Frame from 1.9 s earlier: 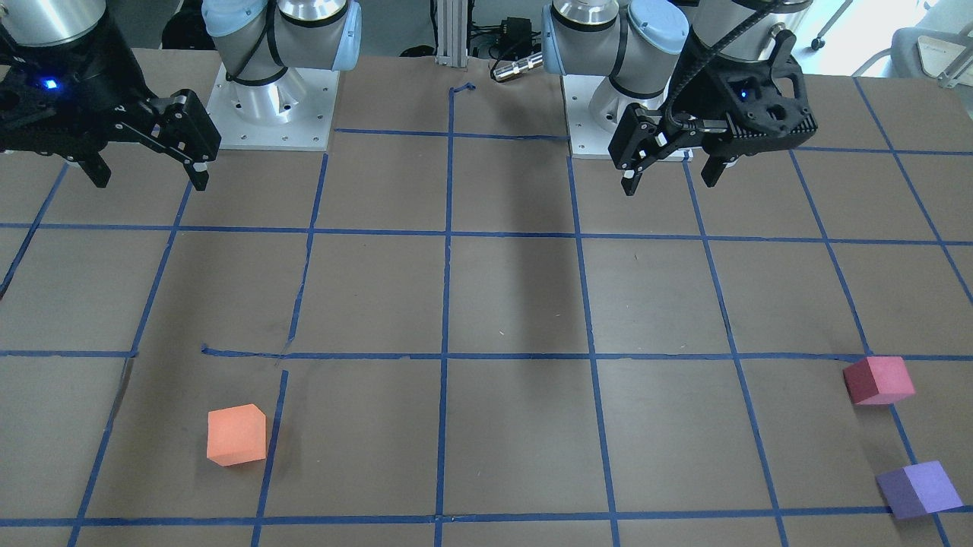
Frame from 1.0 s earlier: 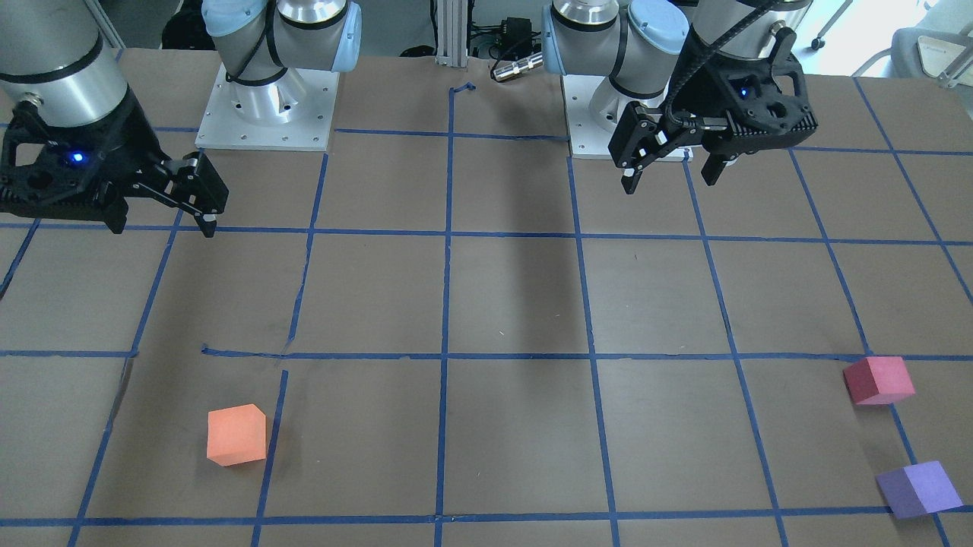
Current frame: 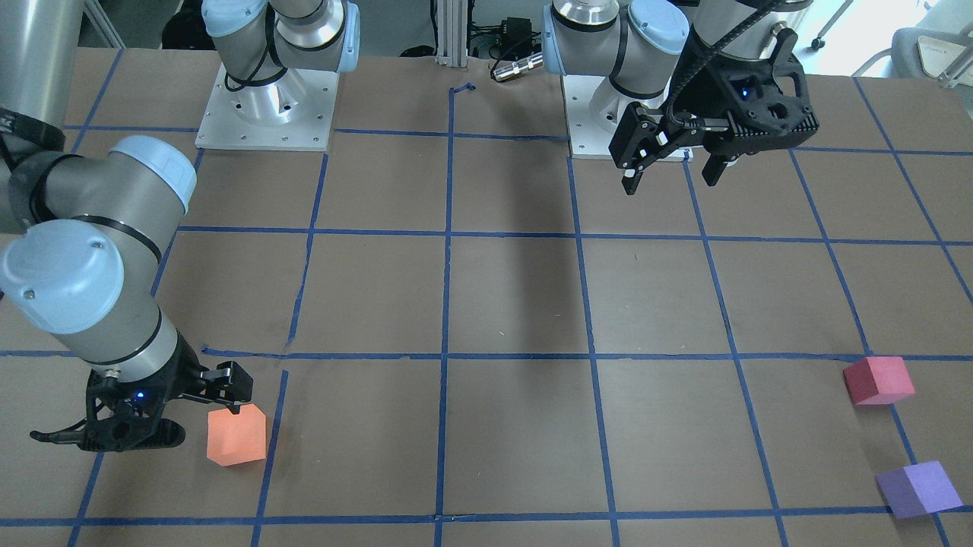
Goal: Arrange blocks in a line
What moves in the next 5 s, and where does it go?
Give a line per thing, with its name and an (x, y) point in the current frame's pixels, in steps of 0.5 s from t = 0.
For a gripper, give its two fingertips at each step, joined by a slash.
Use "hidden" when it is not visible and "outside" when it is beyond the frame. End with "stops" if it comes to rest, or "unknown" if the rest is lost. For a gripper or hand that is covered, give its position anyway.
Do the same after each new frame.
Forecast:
orange block: (237, 435) (237, 435) (270, 436) (307, 438) (351, 437) (406, 430) (461, 424) stops
robot's left gripper: (703, 182)/(630, 191) (703, 184)/(630, 192) (702, 184)/(630, 192) (706, 186)/(633, 194) (747, 208)/(675, 219) (770, 253)/(697, 266) (771, 269)/(699, 282) (743, 259)/(673, 270) (722, 244)/(651, 254) (712, 234)/(641, 242) (696, 276)/(627, 286)
robot's right gripper: (234, 408)/(161, 412) (260, 437)/(194, 444) (266, 434)/(210, 440) (282, 446)/(241, 450) (391, 434)/(352, 433) (462, 437)/(426, 433) (476, 427)/(440, 423) (477, 423)/(442, 420) (483, 423)/(440, 419) (462, 415)/(397, 415) (316, 383)/(239, 390)

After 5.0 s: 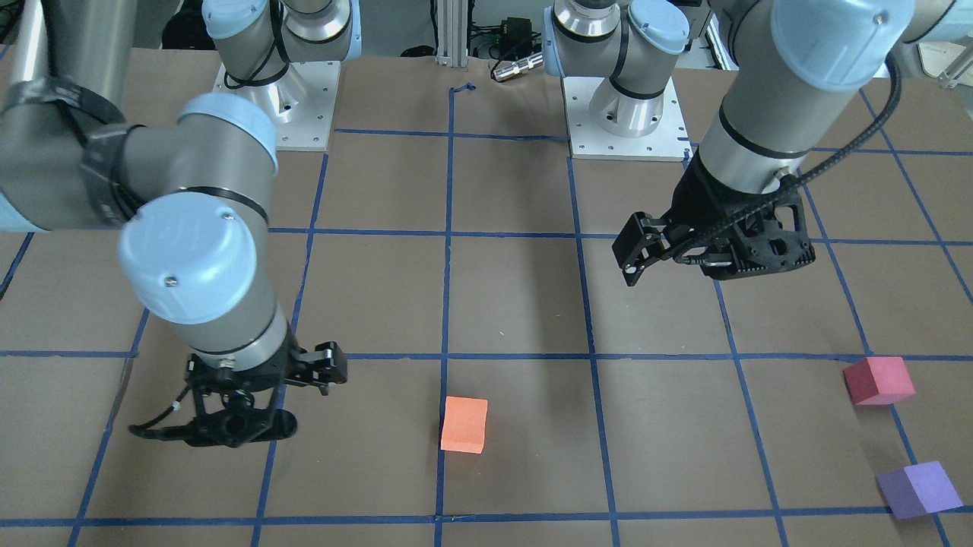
orange block: (464, 424) (464, 424) (464, 424) (464, 424) (464, 424) (464, 424) (464, 424) (542, 442) (625, 462) (727, 467) (854, 456)
robot's left gripper: (698, 270)/(630, 280) (643, 352)/(575, 359) (567, 402)/(500, 402) (529, 416)/(466, 415) (508, 424)/(446, 422) (498, 425)/(438, 424) (496, 428)/(438, 427) (486, 429)/(452, 430) (590, 456)/(556, 465) (755, 471)/(723, 485) (877, 455)/(845, 466)
robot's right gripper: (328, 390)/(252, 396) (254, 282)/(169, 286) (243, 198)/(158, 190) (241, 203)/(159, 189) (233, 214)/(149, 200) (232, 210)/(148, 197) (268, 209)/(186, 205) (244, 197)/(156, 196) (252, 194)/(164, 196) (249, 190)/(161, 192) (261, 183)/(175, 187)

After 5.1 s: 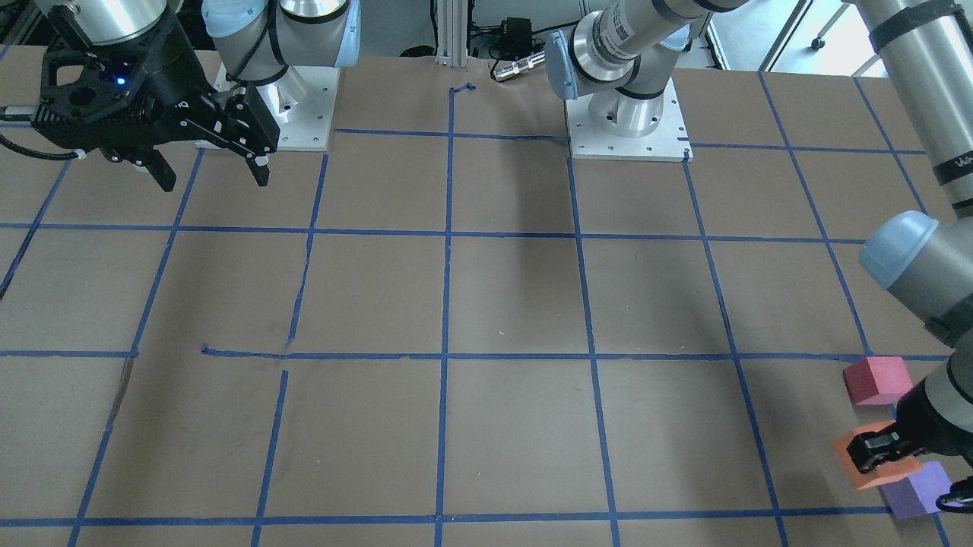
orange block: (877, 454) (897, 437) (917, 419) (923, 414) (917, 420) (912, 426) (905, 431) (900, 436) stops
robot's left gripper: (891, 455)/(858, 464) (959, 438)/(924, 442) (946, 419)/(915, 422) (936, 418)/(906, 419) (932, 426)/(901, 427) (925, 429)/(895, 430) (920, 437)/(890, 438) (914, 441)/(885, 442) (913, 441)/(884, 442) (913, 441)/(884, 442) (928, 440)/(879, 443)

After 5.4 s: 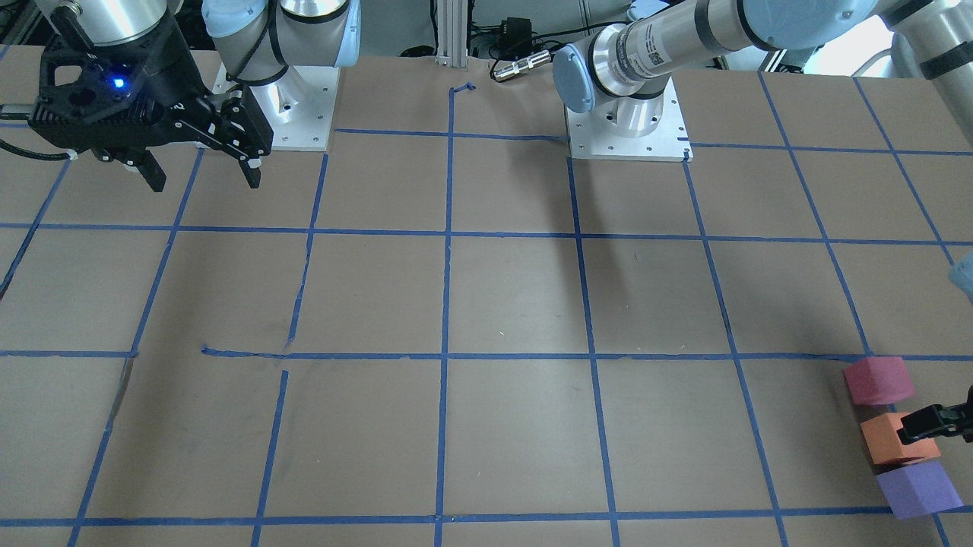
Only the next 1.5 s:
robot's left gripper: (956, 433)/(900, 436) outside/(914, 358) (890, 285)/(817, 287) (749, 221)/(672, 218)

